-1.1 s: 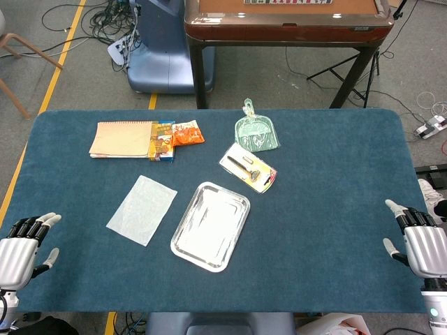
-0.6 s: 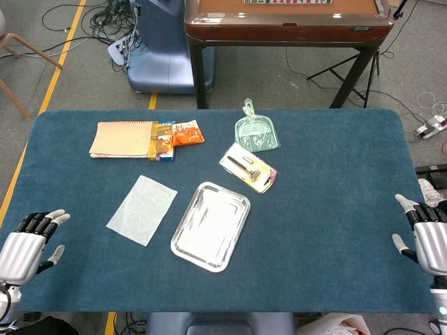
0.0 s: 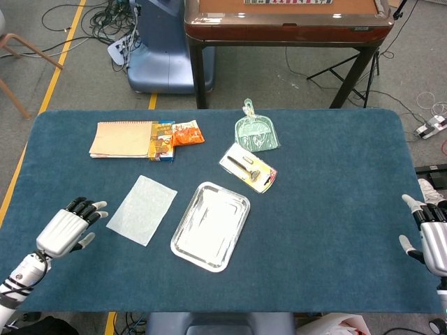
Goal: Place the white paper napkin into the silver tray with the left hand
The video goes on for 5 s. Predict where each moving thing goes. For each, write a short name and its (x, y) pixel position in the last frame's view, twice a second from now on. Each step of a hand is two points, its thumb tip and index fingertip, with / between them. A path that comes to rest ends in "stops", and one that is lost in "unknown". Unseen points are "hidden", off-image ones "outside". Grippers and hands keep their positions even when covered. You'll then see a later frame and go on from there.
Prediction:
white paper napkin: (142, 210) (142, 210) (142, 210) (142, 210) (142, 210) (142, 210) (142, 210) (154, 206) (174, 200) (207, 232) (213, 233)
left robot hand: (94, 234)/(107, 214) (104, 232)/(115, 214) (108, 230)/(116, 214) (109, 229)/(116, 213) (110, 229)/(118, 213) (114, 228)/(120, 216) (116, 226)/(118, 219) (131, 223)/(131, 218) (155, 220)/(154, 216) (186, 255)/(187, 250) (190, 253)/(191, 248)
right robot hand: (402, 237)/(404, 195) (401, 239)/(403, 198) (403, 241)/(405, 200) (405, 242)/(407, 201) (408, 244)/(411, 202) (408, 244)/(412, 203) (408, 243)/(412, 203) (409, 244)/(413, 203) (411, 245)/(416, 204) (413, 246)/(419, 205) (415, 248)/(422, 207)

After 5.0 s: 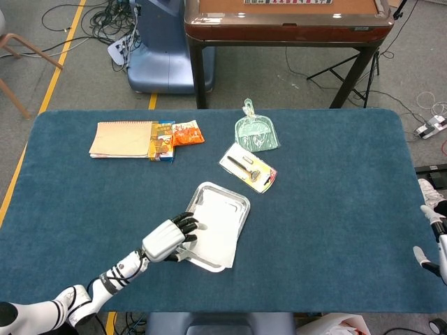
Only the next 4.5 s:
left robot hand: (190, 253)/(191, 248) (189, 245)/(189, 240) (189, 242)/(189, 238) (189, 243)/(194, 232) (188, 246)/(204, 220) (181, 244)/(198, 211) (154, 232)/(167, 200) (109, 224)/(111, 194) (76, 232)/(73, 202) (68, 241)/(64, 210)
right robot hand: (415, 248)/(422, 207) (416, 247)/(423, 207) (416, 248)/(423, 207) (417, 248)/(424, 207) (416, 247)/(423, 206) (414, 246)/(421, 206) (414, 245)/(419, 206) (408, 245)/(411, 207) (398, 244)/(398, 206) (393, 241)/(392, 204)

